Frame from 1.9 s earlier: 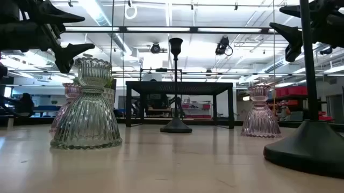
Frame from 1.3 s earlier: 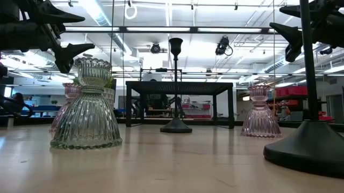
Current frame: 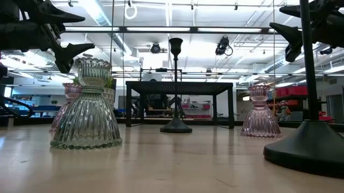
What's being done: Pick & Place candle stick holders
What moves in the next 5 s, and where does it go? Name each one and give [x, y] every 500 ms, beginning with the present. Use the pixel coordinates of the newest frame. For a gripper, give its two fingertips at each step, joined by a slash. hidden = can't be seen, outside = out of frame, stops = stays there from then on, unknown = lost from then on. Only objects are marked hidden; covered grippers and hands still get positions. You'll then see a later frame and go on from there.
black metal candlestick: hidden hidden hidden hidden hidden hidden hidden [342, 35] [287, 23] [217, 10] [197, 50]
robot's left gripper: [93, 46]/[85, 21] [95, 52]/[93, 30] [95, 54]/[94, 34] [95, 55]/[94, 35] [95, 57]/[94, 37] stops
robot's right gripper: [278, 12]/[270, 25] [279, 6]/[271, 19] outside outside outside outside outside outside/[342, 41] [295, 6]/[296, 12] outside [192, 34]/[195, 36]

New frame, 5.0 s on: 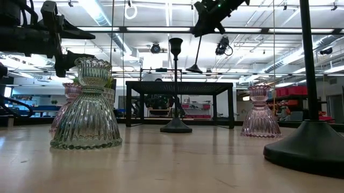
black metal candlestick: [197, 50] [200, 60] [197, 60] [193, 61] [190, 62] [186, 62] [182, 63] stops
robot's left gripper: [95, 57]/[95, 38] [95, 57]/[95, 38] [95, 58]/[95, 38] [95, 58]/[95, 38] [94, 58]/[95, 40] [94, 59]/[95, 40] [94, 59]/[95, 40] [94, 59]/[95, 40] [94, 58]/[95, 40] [94, 58]/[95, 40] [95, 40]/[88, 14]
robot's right gripper: [192, 34]/[195, 36] [192, 49]/[195, 50] [194, 51]/[197, 52] [195, 52]/[198, 54] [184, 48]/[187, 50] [179, 50]/[182, 52] [178, 51]/[181, 53] [175, 47]/[179, 50] [180, 42]/[185, 45] [183, 35]/[189, 39] [200, 15]/[206, 21]

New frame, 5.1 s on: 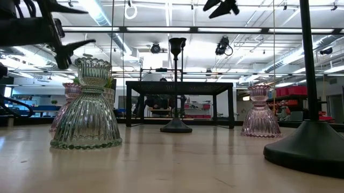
black metal candlestick: [176, 86] [176, 86] [176, 86] [175, 77] [169, 43] [165, 49] [162, 55] [159, 60] stops
robot's left gripper: [95, 41]/[89, 15] [128, 53]/[126, 38] [171, 62]/[172, 50] [192, 63]/[192, 62] [183, 11]/[183, 10] [157, 18]/[158, 18] [170, 41]/[171, 41] [170, 49]/[170, 49] [169, 51]/[169, 51] [166, 54]/[169, 52] [166, 53]/[170, 49]
robot's right gripper: [204, 11]/[210, 18] outside/[218, 7] [212, 0]/[218, 7] [215, 2]/[220, 9] [216, 3]/[221, 9] outside/[219, 6] stops

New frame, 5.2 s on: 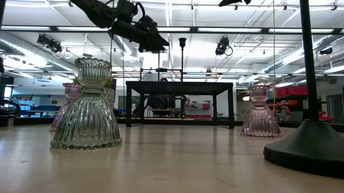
pink glass candle holder: [72, 108] [72, 108] [72, 108] [72, 108] [72, 108] [72, 108] [70, 108] [64, 108] [95, 75] [131, 48] [150, 53]
robot's left gripper: [165, 48]/[169, 44] [160, 43]/[163, 38] [151, 36]/[154, 31] [111, 44]/[111, 32] [86, 49]/[91, 41] [68, 80]/[71, 82] [64, 91]/[69, 93] [65, 98]/[68, 100] [70, 86]/[71, 86] [139, 19]/[141, 18] [148, 45]/[149, 44]
robot's right gripper: outside/[219, 6] outside/[219, 6] outside/[219, 7] [214, 1]/[220, 8] [214, 1]/[220, 7] [215, 2]/[220, 8] [217, 4]/[221, 10] [217, 4]/[221, 10] [217, 4]/[221, 10] [215, 1]/[219, 7] [215, 1]/[219, 8]

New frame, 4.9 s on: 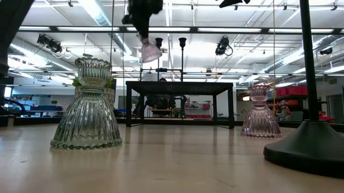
pink glass candle holder: [149, 48] [152, 67] [153, 70] stops
robot's left gripper: [146, 38]/[147, 37] [150, 59]/[151, 59] [154, 60]/[154, 60] [156, 61]/[158, 61] [157, 61]/[159, 61] [159, 59]/[161, 58] [158, 33]/[160, 30] [119, 8]/[120, 5] [93, 36]/[96, 25] [98, 46]/[108, 30] [93, 45]/[106, 30]
robot's right gripper: [215, 1]/[219, 7] [215, 1]/[220, 8] [215, 1]/[220, 8] [215, 1]/[220, 8] [215, 1]/[220, 8] [215, 2]/[220, 8] [215, 2]/[220, 8] [216, 3]/[221, 9] [219, 7]/[223, 12] stops

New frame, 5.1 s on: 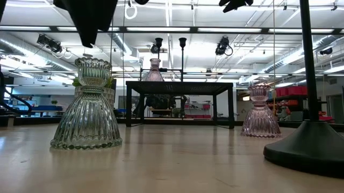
green glass candle holder: [88, 104] [76, 103] [139, 50] [175, 26] [170, 45] [173, 57] [178, 67] [179, 70] [180, 70] [178, 70] [174, 71]
robot's left gripper: [89, 45]/[102, 31] [84, 77]/[94, 68] [99, 45]/[100, 44] [159, 13]/[161, 11] [165, 35]/[166, 34] [170, 41]/[171, 40] [174, 57]/[174, 56] [174, 63]/[174, 62] [175, 62]/[176, 62] [175, 62]/[177, 61] [178, 61]/[181, 60]
robot's right gripper: [219, 7]/[223, 12] [219, 6]/[223, 12] [218, 4]/[222, 11] [217, 4]/[221, 10] [216, 2]/[220, 9] outside/[219, 8] [214, 1]/[220, 8] stops

